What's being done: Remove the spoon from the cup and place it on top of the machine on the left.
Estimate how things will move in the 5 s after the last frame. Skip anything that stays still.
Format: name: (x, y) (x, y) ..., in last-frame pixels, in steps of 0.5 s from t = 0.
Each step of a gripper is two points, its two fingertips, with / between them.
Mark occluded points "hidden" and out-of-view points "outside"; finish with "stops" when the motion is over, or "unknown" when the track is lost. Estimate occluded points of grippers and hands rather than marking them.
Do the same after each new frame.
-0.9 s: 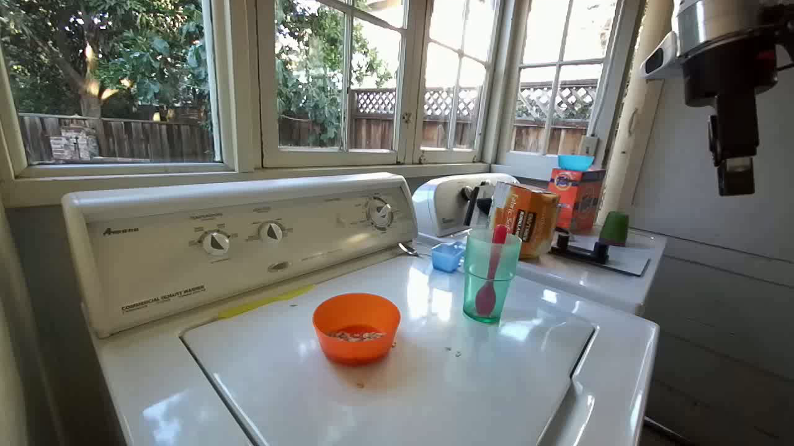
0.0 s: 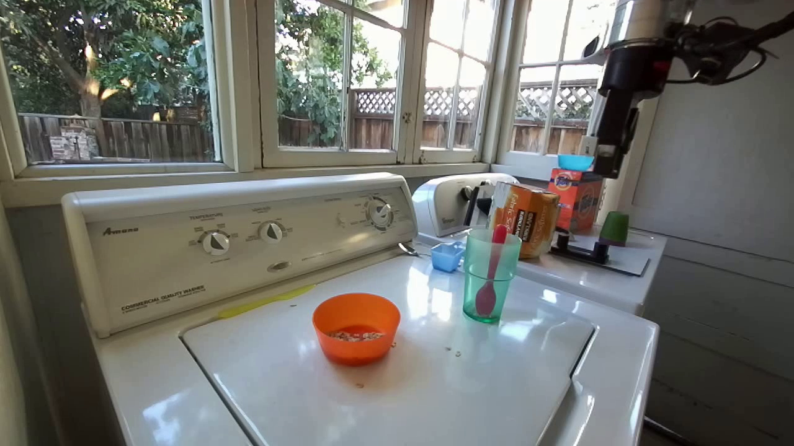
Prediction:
gripper: (609, 179)/(602, 178) (577, 181)/(568, 179) (550, 192)/(541, 187) (524, 215)/(518, 213) (507, 217)/(500, 215) (507, 222)/(501, 219) (514, 225)/(507, 221) (509, 230)/(504, 228) (506, 227)/(503, 225) stops

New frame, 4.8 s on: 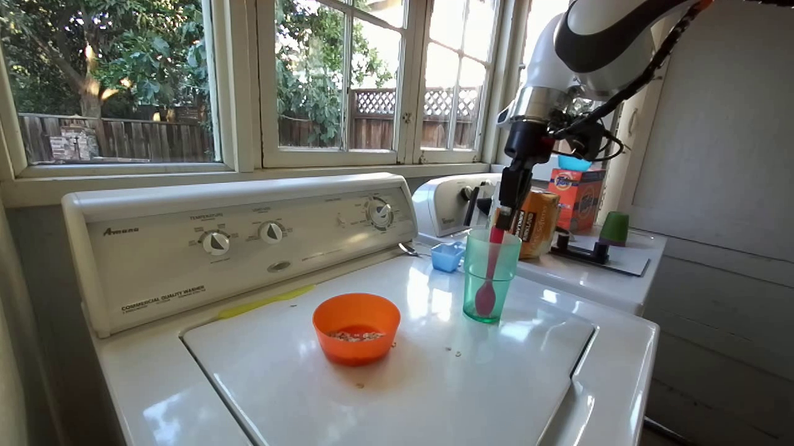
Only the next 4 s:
pink plastic spoon: (489, 275) (485, 244) (502, 201) (520, 162) (484, 157) (456, 191) (435, 238) (415, 284) (409, 305)
gripper: (503, 230)/(502, 230) (498, 208)/(497, 208) (517, 158)/(516, 158) (542, 116)/(541, 118) (507, 110)/(507, 113) (449, 155)/(449, 160) (427, 234)/(428, 240) (428, 262)/(431, 273) (430, 258)/(445, 299)

